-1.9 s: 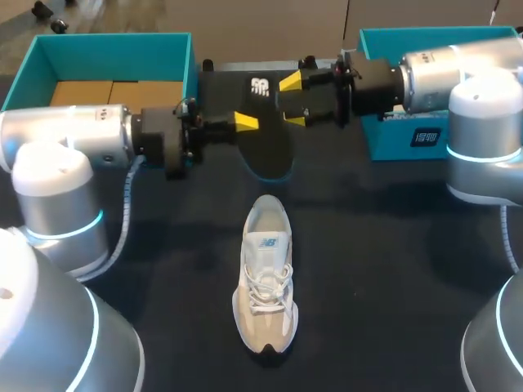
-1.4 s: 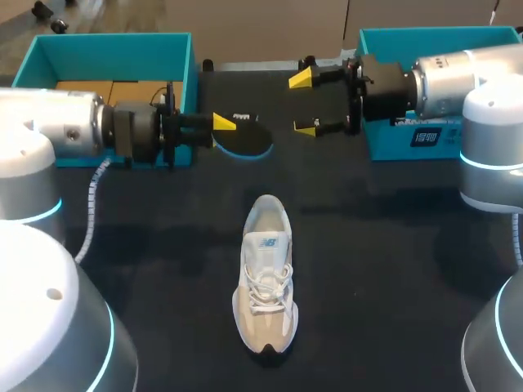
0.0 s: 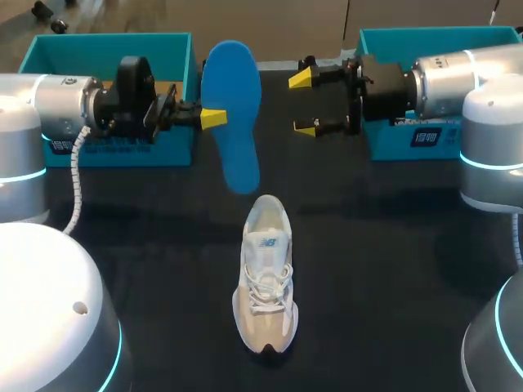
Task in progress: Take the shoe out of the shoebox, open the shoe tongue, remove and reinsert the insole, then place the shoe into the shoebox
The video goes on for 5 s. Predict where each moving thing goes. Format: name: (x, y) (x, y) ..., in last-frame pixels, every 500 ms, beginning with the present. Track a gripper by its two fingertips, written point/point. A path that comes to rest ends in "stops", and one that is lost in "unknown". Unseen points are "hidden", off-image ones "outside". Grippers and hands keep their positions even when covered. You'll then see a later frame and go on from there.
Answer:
black and blue insole: (234, 114) (237, 118) (240, 132) (243, 143) (247, 147) (253, 147) stops
robot's left gripper: (226, 113)/(226, 114) (231, 109)/(230, 109) (235, 118)/(235, 117) (236, 126)/(236, 123) (240, 128)/(240, 126) (245, 128)/(246, 125) stops
robot's right gripper: (289, 87)/(294, 124) (289, 87)/(294, 124) (289, 87)/(294, 124) (289, 87)/(294, 124) (282, 80)/(300, 116) (255, 50)/(290, 86) (230, 43)/(278, 70) (212, 45)/(267, 58) (203, 52)/(259, 59) (239, 50)/(294, 63) (266, 57)/(312, 82)

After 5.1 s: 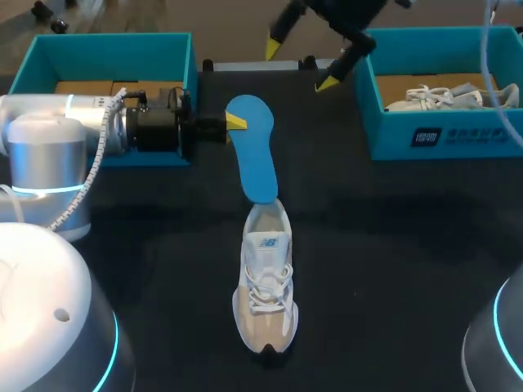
black and blue insole: (253, 147) (253, 147) (252, 144) (251, 141) (244, 118) (231, 100) (230, 99) (229, 97) (232, 115) (235, 124) (239, 122)
robot's left gripper: (245, 128)/(246, 125) (245, 128)/(246, 125) (245, 128)/(245, 125) (243, 122)/(244, 120) (237, 107)/(238, 106) (226, 101)/(226, 102) (221, 97)/(222, 99) (224, 105)/(224, 108) (225, 116)/(226, 120) (228, 121)/(229, 123) (233, 124)/(233, 126)
robot's right gripper: (270, 61)/(314, 87) (288, 86)/(319, 117) (301, 91)/(312, 129) (308, 95)/(305, 135) (308, 95)/(305, 135) (308, 95)/(305, 134) (308, 94)/(305, 134) (308, 95)/(304, 134) (307, 95)/(304, 134) (308, 94)/(305, 134) (301, 98)/(300, 134)

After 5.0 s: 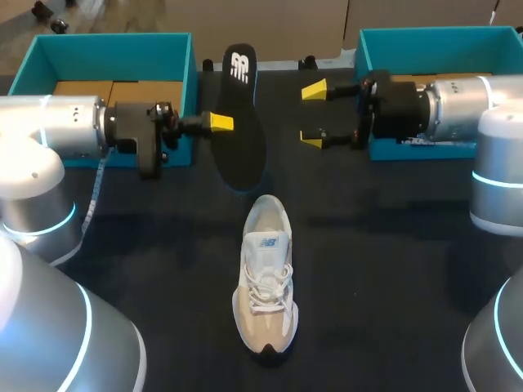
black and blue insole: (239, 122) (249, 120) (255, 120) (259, 122) (260, 122) (260, 122) (261, 122) (266, 123) (273, 117) (279, 117) (279, 127)
robot's left gripper: (233, 124)/(233, 126) (243, 122)/(243, 124) (248, 121)/(248, 123) (252, 121)/(252, 123) (253, 122)/(253, 123) (253, 122)/(253, 123) (254, 122)/(253, 127) (223, 116)/(219, 139) (211, 106)/(206, 140) (208, 105)/(193, 148) (221, 119)/(203, 166)
robot's right gripper: (301, 98)/(300, 134) (280, 114)/(281, 144) (268, 127)/(269, 148) (264, 134)/(265, 146) (263, 135)/(264, 145) (264, 136)/(264, 142) (263, 137)/(263, 139) (272, 137)/(272, 138) (277, 131)/(277, 132) (283, 136)/(283, 136) (282, 148)/(282, 149)

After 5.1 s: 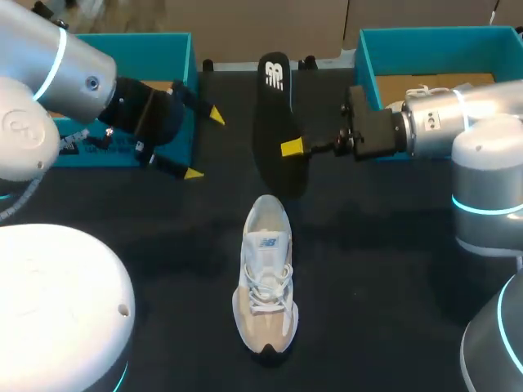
black and blue insole: (279, 129) (277, 136) (272, 149) (268, 148) (265, 154) (264, 155) (263, 155) (262, 152) (264, 154) (267, 159) (267, 163)
robot's left gripper: (219, 126)/(201, 171) (216, 146)/(202, 184) (213, 168)/(200, 201) (215, 186)/(201, 220) (218, 196)/(208, 229) (227, 214)/(217, 248) (232, 219)/(220, 254) (233, 215)/(226, 250) stops
robot's right gripper: (282, 152)/(282, 152) (280, 159)/(280, 159) (273, 173)/(273, 173) (271, 175)/(271, 174) (266, 181)/(266, 181) (265, 182)/(265, 182) (263, 183)/(264, 183) (261, 183)/(261, 183) (264, 180)/(264, 179) (266, 190)/(267, 190) (267, 192)/(267, 191)

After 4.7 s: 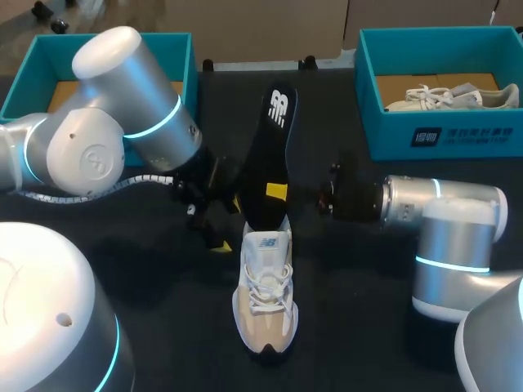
black and blue insole: (267, 162) (267, 164) (267, 169) (265, 177) (264, 189) (264, 193) (264, 197) (264, 198) (264, 198) (265, 202) (265, 210)
robot's right gripper: (267, 190)/(267, 189) (266, 192)/(266, 192) (266, 197)/(266, 197) (266, 206)/(266, 206) (263, 218)/(263, 217) (264, 225)/(265, 225) (265, 230)/(265, 229) (258, 223)/(258, 219) (254, 213)/(254, 208) (254, 202)/(254, 198) (255, 202)/(255, 201)

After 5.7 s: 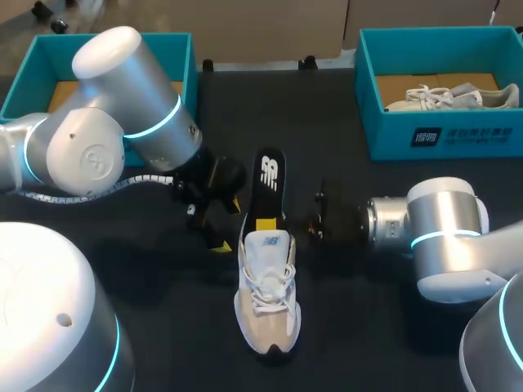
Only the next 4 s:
black and blue insole: (266, 220) (266, 225) (267, 225) (269, 225) (271, 233) (271, 246) (271, 247) (272, 247) (274, 254)
robot's right gripper: (256, 227)/(256, 227) (254, 233)/(254, 232) (252, 224)/(252, 220) (252, 209)/(252, 206) (255, 214)/(255, 213) (254, 233)/(255, 233) (247, 225)/(248, 223) (251, 212)/(251, 209) (257, 212)/(257, 212)

